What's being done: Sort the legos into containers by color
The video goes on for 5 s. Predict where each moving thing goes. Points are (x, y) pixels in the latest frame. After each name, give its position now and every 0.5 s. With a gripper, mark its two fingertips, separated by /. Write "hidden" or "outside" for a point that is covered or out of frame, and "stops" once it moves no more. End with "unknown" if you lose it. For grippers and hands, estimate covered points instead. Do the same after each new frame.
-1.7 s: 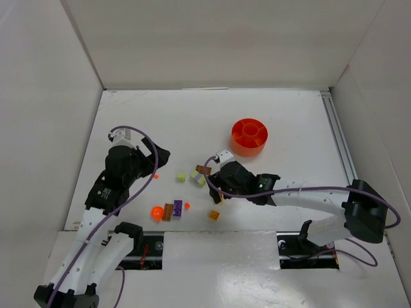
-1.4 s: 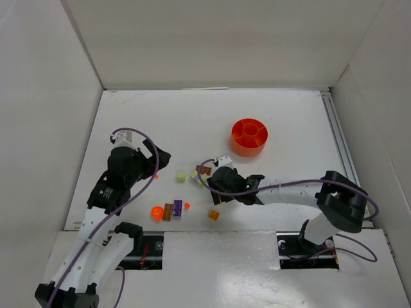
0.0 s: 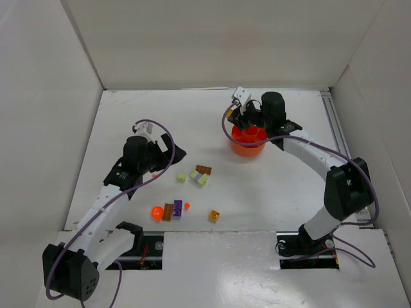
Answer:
long yellow brick: (231, 115) (233, 118) (235, 120) (237, 132) stops
robot's left gripper: (166, 159)/(185, 152) (173, 162)/(192, 156) (174, 160)/(194, 155) (184, 162)/(205, 159) (209, 199)/(230, 206) (208, 211)/(224, 217) (213, 203)/(220, 206) (224, 119)/(232, 119) (234, 123)/(240, 124) (235, 122)/(243, 125) (230, 124)/(246, 129)
robot's right gripper: (227, 119)/(231, 112) (227, 126)/(230, 120) (232, 125)/(235, 118) (233, 127)/(237, 116) (259, 118)/(278, 105) (274, 139)/(296, 129) (280, 145)/(303, 137) (290, 146)/(314, 141) stops

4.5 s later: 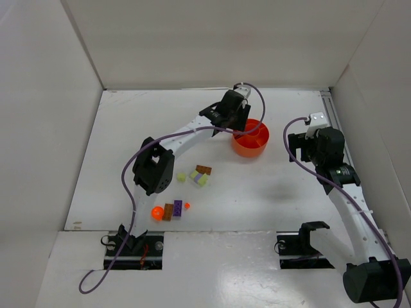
robot's left gripper: (234, 122)/(244, 125) (227, 124)/(245, 130) (182, 147)/(205, 144) (162, 174)/(182, 162) (159, 180)/(179, 167) (157, 183)/(176, 169) (156, 185)/(175, 171) (157, 184)/(175, 169) (154, 184)/(173, 169) (148, 177)/(166, 161) (147, 173)/(165, 158)
robot's right gripper: (291, 147)/(315, 143) (289, 147)/(312, 142) (243, 165)/(258, 148) (212, 193)/(222, 174) (192, 210)/(199, 191) (188, 211)/(192, 197) (185, 207)/(185, 203) (186, 203)/(186, 200) (220, 156)/(223, 153) (248, 137)/(251, 135) (245, 141)/(255, 134)

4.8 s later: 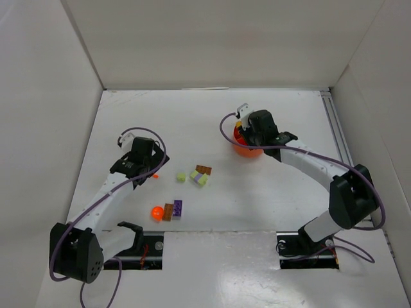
tiny orange tile: (155, 176) (155, 176) (155, 176) (155, 176) (156, 175) (177, 154) hidden hidden hidden hidden hidden
robot's left gripper: (147, 174)/(165, 159) (147, 174)/(165, 159) (151, 176)/(159, 168) (152, 175)/(157, 170) (154, 174)/(155, 172) (175, 151)/(176, 150) (228, 123)/(231, 123) (243, 127)/(245, 126) (243, 130)/(248, 129) (228, 130)/(250, 128) (168, 160)/(189, 147)
robot's right gripper: (247, 140)/(252, 136) (246, 139)/(256, 132) (257, 144)/(268, 137) (266, 145)/(278, 139) (269, 146)/(282, 140) (277, 145)/(292, 140) (301, 151)/(320, 151) (302, 155)/(320, 154) (301, 156)/(320, 155) (292, 154)/(312, 151) (220, 189)/(227, 171)

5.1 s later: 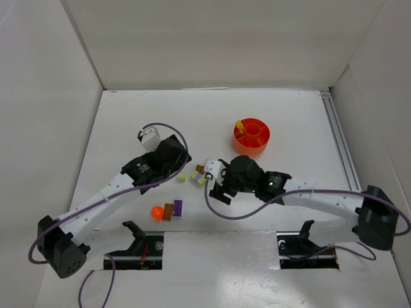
round orange lego piece: (157, 213) (157, 213) (157, 213) (157, 213) (159, 216) (166, 208) hidden hidden hidden hidden (252, 139)
robot's left gripper: (164, 167)/(185, 154) (140, 177)/(153, 155) (128, 181)/(133, 156) (128, 179)/(134, 154) (127, 179)/(133, 154) (137, 169)/(149, 146) (162, 149)/(180, 133) (170, 150)/(191, 139) stops
robot's right gripper: (212, 194)/(217, 175) (163, 206)/(165, 192) (157, 209)/(160, 198) (157, 211)/(157, 208) (156, 211)/(156, 211) (178, 171)/(178, 171) (241, 127)/(241, 127) (251, 132)/(251, 132) (251, 134)/(251, 134) (249, 137)/(249, 137) (249, 132)/(249, 132)

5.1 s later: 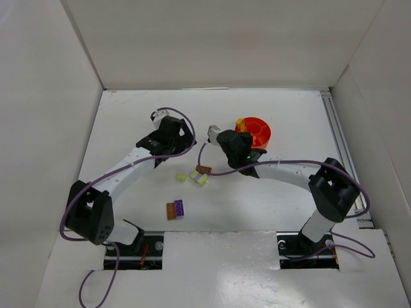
robot's left gripper: (172, 151)/(192, 140) (170, 152)/(190, 141) (170, 153)/(190, 142) (169, 159)/(190, 150) (168, 174)/(185, 166) (167, 178)/(182, 170) (171, 178)/(184, 171) (176, 178)/(184, 174) (178, 176)/(185, 173) (218, 126)/(225, 125) (262, 117)/(269, 119)
robot's right gripper: (248, 132)/(248, 132) (246, 134)/(246, 134) (247, 136)/(248, 132) (252, 125)/(260, 116) (269, 132)/(282, 125) (269, 140)/(281, 133) (270, 140)/(283, 134) (271, 142)/(283, 135) (274, 141)/(288, 135) (309, 143)/(328, 145) (314, 151)/(338, 157)

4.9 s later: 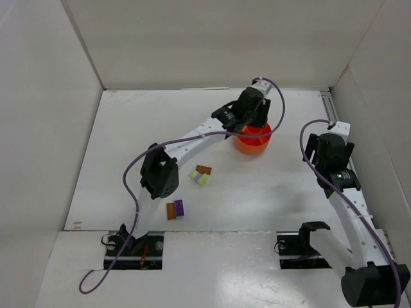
robot's left gripper: (258, 117)/(265, 119) (265, 120)/(272, 123) (264, 123)/(272, 128) (259, 119)/(276, 130) (205, 120)/(230, 124) (168, 174)/(189, 166) (167, 175)/(188, 166) (167, 177)/(188, 167) (166, 179)/(187, 169) (167, 180)/(187, 171) (176, 178)/(196, 172)
robot's right gripper: (314, 151)/(337, 157) (314, 151)/(337, 158) (312, 152)/(335, 158) (307, 151)/(330, 153) (242, 165)/(256, 150) (209, 193)/(217, 177) (199, 189)/(207, 176) (197, 185)/(203, 177) (193, 187)/(200, 177) (194, 185)/(197, 178) (199, 177)/(203, 170)

